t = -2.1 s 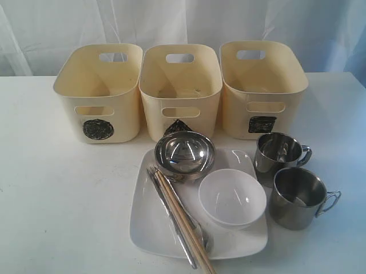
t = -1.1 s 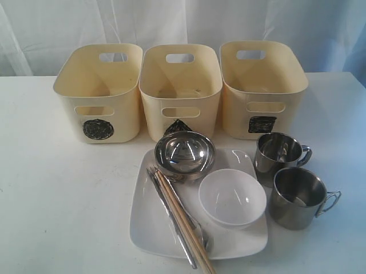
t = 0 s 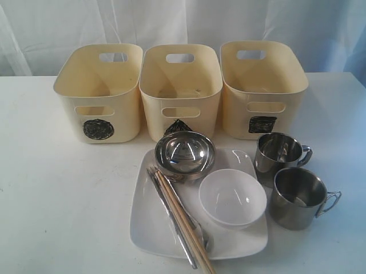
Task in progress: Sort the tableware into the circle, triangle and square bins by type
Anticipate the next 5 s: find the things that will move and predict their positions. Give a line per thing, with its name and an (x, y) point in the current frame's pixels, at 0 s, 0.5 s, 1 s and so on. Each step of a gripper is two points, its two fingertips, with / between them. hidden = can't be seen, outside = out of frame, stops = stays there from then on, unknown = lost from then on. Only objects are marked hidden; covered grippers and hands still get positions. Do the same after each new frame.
steel mug: (279, 159) (279, 159) (279, 159) (279, 159) (279, 159) (278, 160) (278, 160) (273, 164) (266, 162) (254, 127) (204, 69)
steel mug with wire handle: (299, 198) (299, 198) (299, 198) (299, 198) (299, 198) (299, 198) (299, 198) (302, 201) (304, 204) stops
steel bowl: (185, 156) (185, 156) (185, 156) (185, 156) (185, 156) (185, 156) (185, 156) (177, 157) (169, 158) stops
white bowl: (232, 199) (232, 199) (232, 199) (232, 199) (232, 199) (232, 199) (232, 199) (226, 198) (219, 198) stops
white square plate: (198, 204) (198, 204) (198, 204) (198, 204) (198, 204) (198, 204) (198, 204) (192, 205) (186, 205) stops
wooden chopsticks: (185, 224) (185, 224) (185, 224) (185, 224) (185, 224) (185, 224) (185, 224) (179, 225) (172, 225) stops
steel spoon: (186, 212) (186, 212) (186, 212) (186, 212) (186, 212) (186, 212) (186, 212) (181, 213) (176, 215) stops
steel fork: (172, 217) (172, 217) (172, 217) (172, 217) (172, 217) (172, 217) (172, 217) (166, 219) (159, 220) stops
black robot gripper: outside outside (307, 105)/(309, 97) (297, 128)/(306, 121) (286, 153)/(306, 150) (283, 150)/(307, 151) (283, 152)/(304, 154) (279, 159)/(294, 163) (273, 157)/(283, 165) (261, 122)/(269, 131) (210, 62)/(214, 70)

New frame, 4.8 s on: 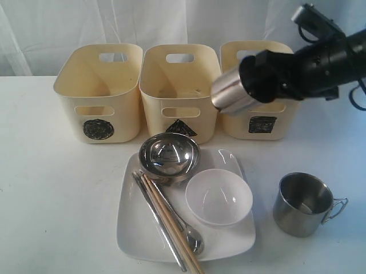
steel mug: (240, 87) (152, 42) (136, 63) (120, 85) (107, 94) (96, 98) stops
black robot gripper: (247, 80)/(252, 89) (156, 35)/(158, 41) (137, 50)/(143, 55) (119, 65)/(128, 68) (152, 70)/(158, 69) (200, 80)/(205, 77) (261, 132)/(274, 128) (312, 188)/(341, 176) (312, 196)/(337, 183) (311, 197)/(325, 190) (311, 197)/(320, 193)

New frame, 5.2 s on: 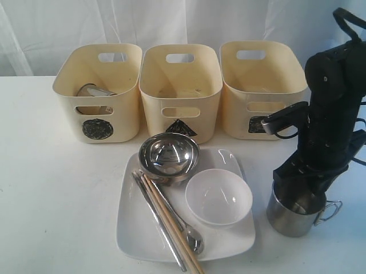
steel mug with wire handle: (297, 205) (297, 186) (255, 161) (209, 92) (149, 53) (117, 57) (105, 71) (98, 92) stops
white bowl: (219, 198) (219, 198) (206, 200) (204, 201) stops
black robot gripper: (311, 197)/(320, 193) (313, 174)/(320, 173) (273, 153)/(280, 153) (230, 90)/(236, 89) (168, 54)/(174, 53) (135, 53)/(140, 52) (119, 57)/(124, 55) (120, 60)/(126, 57) (164, 87)/(171, 84) (179, 129)/(198, 124) (186, 153)/(205, 148)

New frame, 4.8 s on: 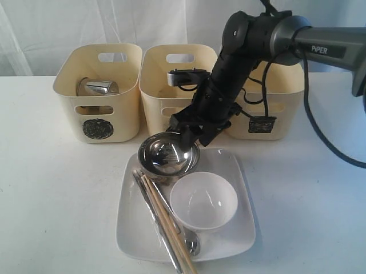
steel bowl: (168, 157) (168, 157) (172, 163) (145, 116) (126, 58) (114, 42) (108, 53) (100, 79) (90, 88) stops
white bowl: (204, 201) (204, 201) (216, 210) stops
black robot gripper: (185, 150)/(205, 144) (188, 157)/(205, 152) (193, 160)/(200, 158) (167, 118)/(173, 116) (145, 57)/(151, 55) (127, 39)/(133, 38) (116, 51)/(123, 49) (118, 53)/(128, 55) (146, 61)/(154, 60) (194, 98)/(202, 96) (256, 166)/(268, 163)

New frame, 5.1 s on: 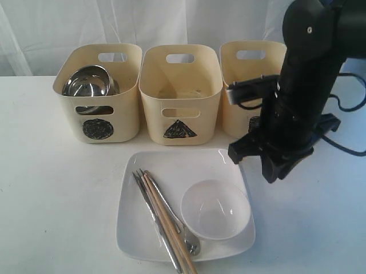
white bowl: (216, 210) (216, 210) (214, 210) (211, 210) (194, 177) (156, 100) (124, 51) (103, 45) (107, 44) (114, 55) (114, 62)
black robot gripper: (269, 181)/(282, 178) (242, 197)/(270, 190) (232, 210)/(252, 204) (235, 211)/(245, 207) (218, 177)/(223, 172) (178, 103)/(173, 95) (143, 56)/(134, 47) (119, 51)/(112, 46) (117, 52)/(112, 48) (122, 64)/(117, 60) (123, 71)/(118, 67)

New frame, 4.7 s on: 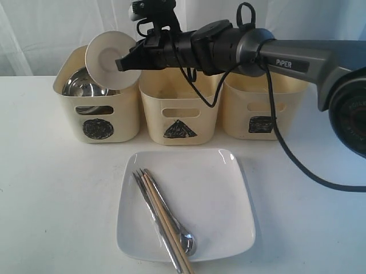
white bowl: (114, 60) (115, 63) (115, 65) (112, 66) (112, 65) (106, 56) (108, 56) (111, 57) (112, 62) (112, 68) (112, 68)
black robot gripper: (122, 69)/(117, 65) (123, 72)/(118, 68) (124, 75)/(119, 70) (123, 78)/(118, 73) (121, 73)/(116, 68) (115, 62)/(111, 58) (117, 63)/(112, 59) (120, 67)/(115, 62) (123, 73)/(117, 69) (124, 80)/(118, 75) (125, 80)/(119, 75)

